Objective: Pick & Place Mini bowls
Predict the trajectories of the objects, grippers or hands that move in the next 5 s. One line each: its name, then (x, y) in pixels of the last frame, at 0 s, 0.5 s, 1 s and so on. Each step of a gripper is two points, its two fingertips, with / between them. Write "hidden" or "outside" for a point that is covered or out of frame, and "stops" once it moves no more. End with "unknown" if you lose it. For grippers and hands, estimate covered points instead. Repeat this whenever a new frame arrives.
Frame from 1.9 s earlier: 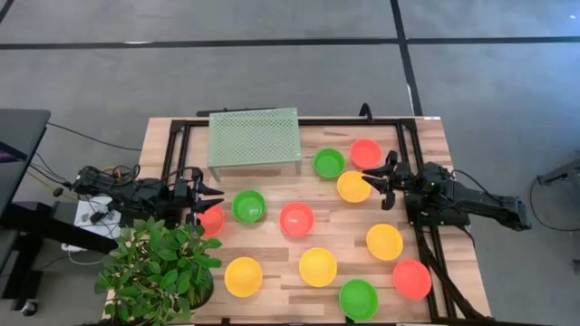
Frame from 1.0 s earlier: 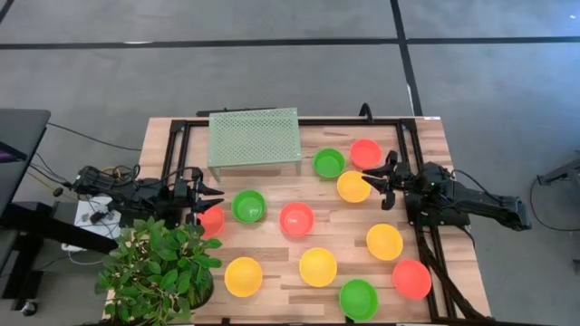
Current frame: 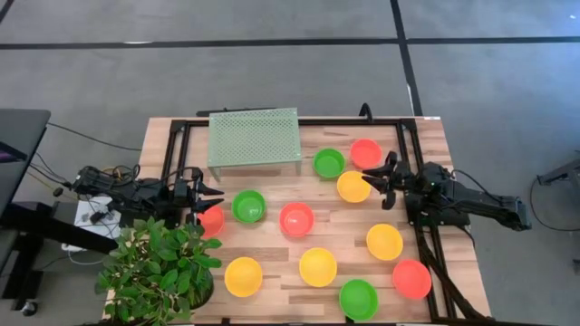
green mini bowl: (248, 206) (248, 206) (248, 206) (248, 206) (248, 206) (248, 206) (248, 206) (240, 206) (238, 192) (238, 163) (222, 137)
robot's left gripper: (224, 194)/(224, 200) (224, 194)/(224, 200) (224, 194)/(223, 199) (224, 183)/(224, 189) (227, 201)/(228, 206) (229, 208)/(231, 216) (238, 217)/(239, 225) (240, 221)/(240, 224) (242, 208)/(242, 208) (240, 175)/(240, 175) (229, 154)/(229, 154)
robot's right gripper: (362, 176)/(362, 172) (365, 172)/(365, 167) (368, 175)/(367, 170) (359, 178)/(358, 173) (335, 188)/(335, 182) (315, 195)/(315, 180) stops

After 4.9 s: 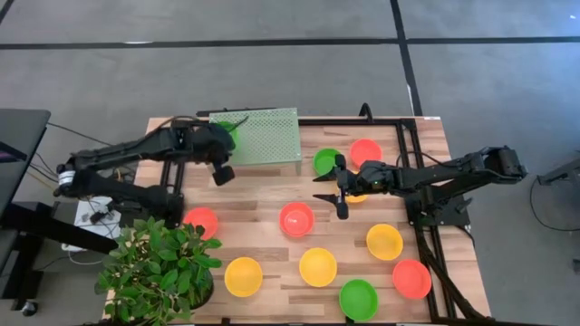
yellow mini bowl: (353, 187) (353, 187) (353, 187) (353, 187) (354, 186) (354, 184) (354, 182) (326, 168) (298, 154) (272, 139) (261, 131)
robot's left gripper: (231, 155)/(231, 155) (230, 153)/(231, 154) (228, 144)/(232, 151) (252, 176)/(252, 184) (259, 209)/(260, 217) (260, 209)/(260, 217) (260, 209)/(260, 217) (260, 209)/(260, 217) (260, 209)/(261, 217) (248, 186)/(249, 195) (245, 184)/(246, 192)
robot's right gripper: (313, 195)/(313, 181) (313, 195)/(313, 181) (313, 195)/(313, 181) (317, 203)/(317, 190) (338, 206)/(342, 194) (342, 201)/(347, 191) (344, 195)/(344, 194) (324, 195)/(324, 195) (293, 176)/(293, 176) (266, 156)/(266, 156) (253, 148)/(253, 148)

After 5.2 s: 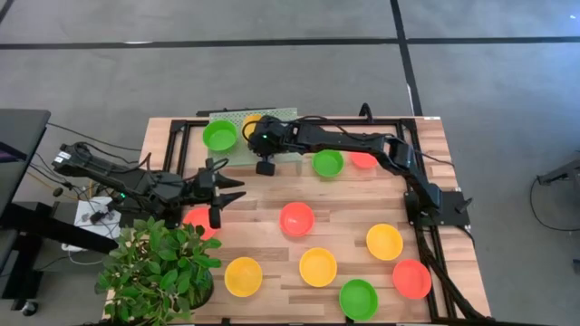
red mini bowl: (365, 154) (365, 154) (365, 154) (365, 154) (365, 154) (365, 154) (365, 154) (362, 152) (355, 147) (347, 142) (328, 137)
robot's right gripper: (254, 148)/(254, 148) (253, 150)/(253, 144) (245, 149)/(246, 135) (290, 132)/(293, 119) (358, 151)/(360, 148) (371, 157)/(373, 154) (363, 173)/(367, 168) (358, 169)/(363, 160) (361, 167)/(363, 164) (358, 159)/(358, 159) (318, 157)/(318, 157)

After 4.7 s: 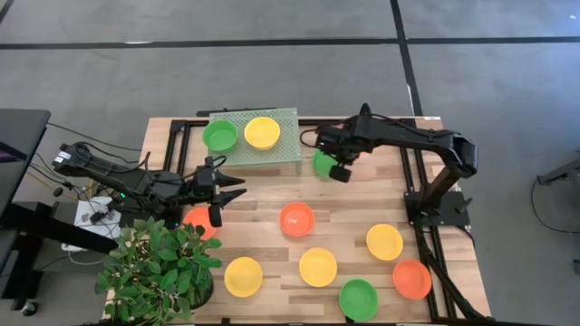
green mini bowl: (220, 136) (220, 136) (217, 135) (212, 135) (210, 134) stops
yellow mini bowl: (262, 133) (262, 133) (259, 133) (252, 133) (246, 133) stops
red mini bowl: (344, 139) (317, 135) (300, 133) hidden (281, 129) stops
robot's left gripper: (245, 182)/(247, 190) (245, 181)/(247, 190) (245, 181)/(247, 189) (245, 181)/(247, 189) (245, 181)/(247, 189) (245, 181)/(247, 189) (246, 182)/(248, 191) (264, 202)/(264, 211) (235, 222)/(238, 225) (214, 224)/(218, 227) (211, 228)/(213, 229)
robot's right gripper: (341, 156)/(341, 155) (311, 155)/(311, 155) (303, 150)/(303, 150) (292, 147)/(292, 146) (285, 148)/(285, 147) (281, 148)/(281, 143) (283, 149)/(283, 140) (312, 164)/(312, 158) (322, 184)/(323, 178) stops

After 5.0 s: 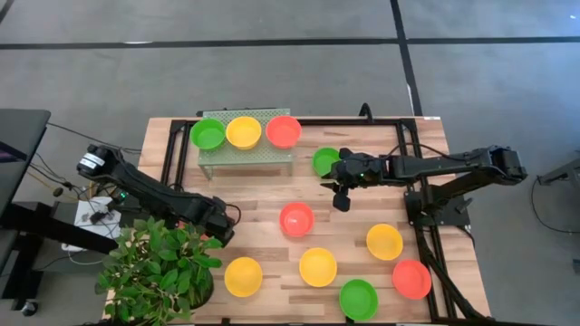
red mini bowl: (196, 224) (237, 202) (261, 157) (284, 114) (284, 120) (279, 124) (275, 128) stops
robot's left gripper: (212, 228)/(213, 229) (254, 222)/(254, 222) (281, 179)/(281, 180) (287, 135)/(287, 135) (287, 140)/(287, 140) (281, 140)/(281, 141) (279, 137)/(280, 141) (287, 153)/(288, 159) (265, 217)/(265, 224) (249, 241)/(249, 247) (250, 253)/(249, 262)

